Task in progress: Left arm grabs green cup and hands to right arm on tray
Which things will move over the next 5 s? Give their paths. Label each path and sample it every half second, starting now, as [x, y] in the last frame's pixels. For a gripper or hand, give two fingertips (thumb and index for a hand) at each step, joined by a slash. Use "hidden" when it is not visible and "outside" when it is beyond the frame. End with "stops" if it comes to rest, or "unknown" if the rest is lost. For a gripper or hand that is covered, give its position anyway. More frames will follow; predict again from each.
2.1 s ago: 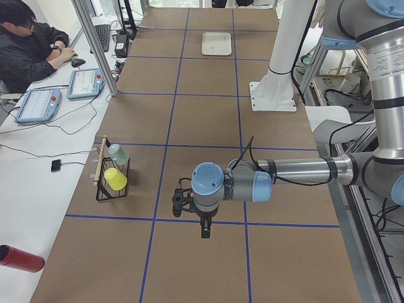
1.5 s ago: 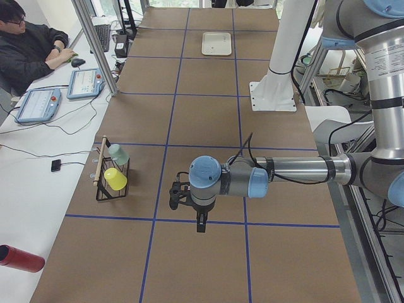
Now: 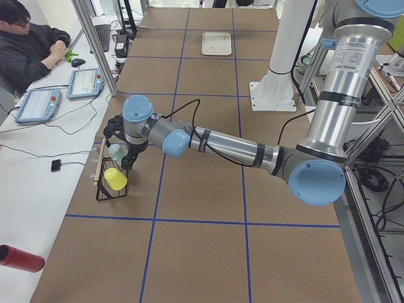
pale green cup: [118, 154] [118, 154] [118, 154] [118, 154] [118, 154] [119, 154] [119, 154] [120, 152] [118, 146] [117, 138] [122, 122]
hand on the left: [63, 47]/[69, 50] [60, 45]/[66, 49] [58, 48]/[64, 52] [56, 54]/[61, 58] [54, 60]/[59, 64] [53, 62]/[58, 66] stops
hand on the right: [56, 47]/[56, 54] [52, 56]/[51, 63] [59, 52]/[59, 57] [71, 40]/[74, 42] [84, 28]/[89, 28] [86, 27]/[91, 27] [81, 32]/[85, 35] [76, 37]/[80, 42] stops
robot's left gripper: [128, 166]/[140, 149] [119, 155]/[131, 140] [108, 150]/[118, 136] [106, 151]/[117, 138] [109, 155]/[119, 142] [110, 157]/[120, 144] [111, 156]/[121, 144] [113, 155]/[121, 145] [112, 153]/[119, 144] [108, 143]/[115, 133] [103, 135]/[111, 124]

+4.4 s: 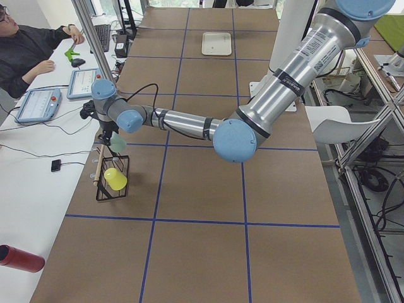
pale green cup: [116, 141] [121, 126] [125, 110] [133, 93] [147, 73] [162, 53] hidden hidden hidden hidden hidden
robot's left gripper: [110, 145]/[117, 135] [103, 138]/[111, 127] [107, 125]/[113, 114] [125, 98]/[128, 86] [149, 71]/[148, 58] [166, 55]/[164, 42] [178, 46]/[174, 32] [186, 38]/[182, 25] [195, 32]/[190, 19] [198, 30]/[193, 17] [200, 31]/[196, 18]
robot's right gripper: [201, 2]/outside [201, 1]/outside [200, 1]/outside outside outside outside outside outside/[199, 5] outside/[203, 10] outside/[211, 17] [219, 3]/[216, 22]

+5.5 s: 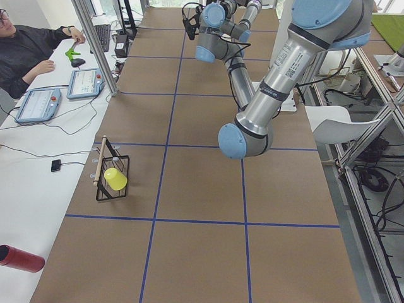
robot's left gripper: [203, 31]/[199, 18] [207, 35]/[202, 22] [209, 34]/[205, 21] [210, 34]/[205, 21] [210, 34]/[206, 21] [211, 33]/[206, 20] [213, 32]/[207, 13] [214, 33]/[209, 13] [210, 43]/[206, 23] [194, 65]/[192, 46] [176, 101]/[178, 83]
robot's right gripper: [218, 5]/[214, 24] [216, 3]/[213, 22] [214, 4]/[211, 23] [213, 3]/[210, 22] [212, 5]/[209, 21] [209, 9]/[208, 19] [208, 14]/[208, 14] [209, 9]/[209, 9] [196, 13]/[196, 13] [179, 9]/[179, 10] outside

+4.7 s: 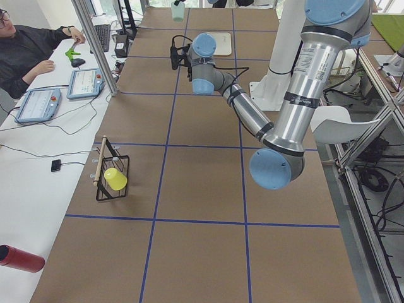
pale green cup: [178, 11] [186, 14] [193, 17] [201, 20] [205, 27] [209, 34] [212, 40] stops
robot's left gripper: [188, 76]/[187, 57] [172, 115]/[175, 97] [165, 173]/[175, 156] [172, 229]/[182, 208] [186, 249]/[194, 225] [194, 248]/[200, 224] [194, 247]/[200, 223] [194, 247]/[200, 223] [194, 246]/[201, 222] [192, 236]/[195, 212] [187, 227]/[191, 204]
robot's right gripper: [177, 4]/[177, 4] [177, 1]/[177, 1] [185, 8]/[185, 8] [199, 16]/[199, 16] [208, 19]/[208, 18] [210, 30]/[210, 30] [211, 36]/[211, 36] [211, 39]/[211, 34] [206, 30]/[206, 23] [199, 18]/[198, 11] [201, 7]/[199, 1]

